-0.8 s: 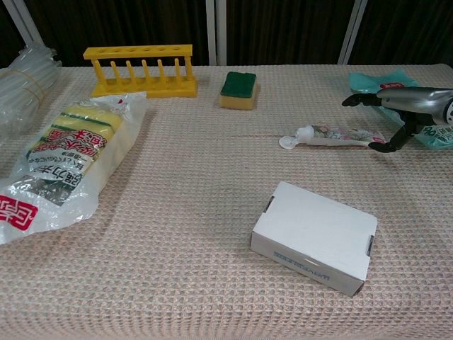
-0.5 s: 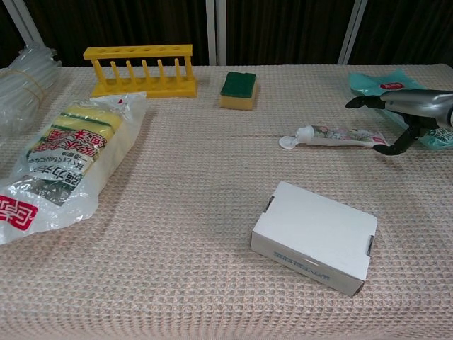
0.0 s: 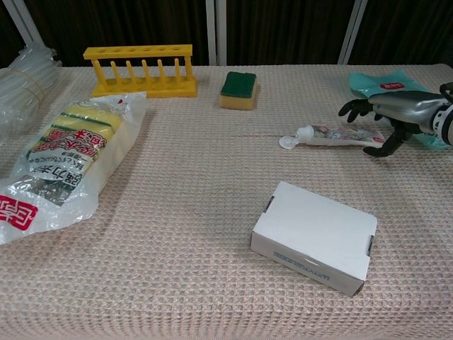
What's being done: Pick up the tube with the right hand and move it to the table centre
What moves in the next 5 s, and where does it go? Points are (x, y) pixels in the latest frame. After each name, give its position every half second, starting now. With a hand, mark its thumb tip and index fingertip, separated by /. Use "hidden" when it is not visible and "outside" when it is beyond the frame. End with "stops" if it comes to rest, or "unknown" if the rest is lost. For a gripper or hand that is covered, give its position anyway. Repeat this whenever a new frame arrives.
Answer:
floral toothpaste tube: (337, 137) (337, 137) (338, 137) (334, 128) (328, 91) (295, 55) (246, 41) (211, 34) (194, 40) (184, 47) (182, 51)
right robot hand: (364, 149)/(339, 115) (361, 148)/(343, 124) (358, 146)/(346, 128) (353, 138)/(345, 121) (347, 109)/(344, 89) (314, 76)/(316, 57) (267, 65)/(268, 44) (234, 61)/(233, 37) (218, 67)/(217, 43) (208, 76)/(209, 52) (206, 79)/(209, 56)
left robot hand: outside outside outside outside outside outside (106, 0)/(143, 0) (130, 0)/(168, 0) (149, 0)/(191, 0) (152, 0)/(194, 0) (155, 0)/(196, 0)

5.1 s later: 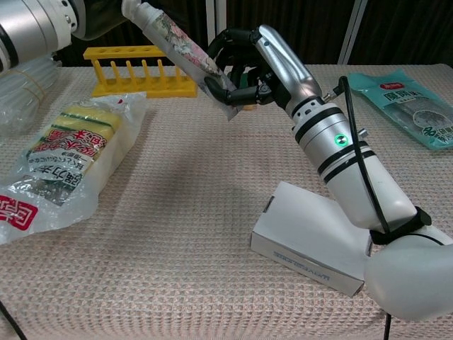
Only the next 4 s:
floral toothpaste tube: (183, 52) (184, 58) (182, 60) (185, 64) (190, 68) (191, 69) (248, 86) (264, 151) (248, 165)
right robot hand: (206, 79)/(209, 56) (201, 80)/(204, 58) (196, 79)/(200, 58) (190, 74)/(194, 55) (188, 70)/(193, 53) (186, 68)/(191, 54) (250, 86)/(252, 72) (288, 136)/(275, 79) outside
left robot hand: (156, 0)/(196, 0) (159, 0)/(196, 0) (159, 0)/(195, 0) (168, 0)/(203, 0) (186, 0)/(219, 0) (193, 0)/(225, 11) outside outside outside

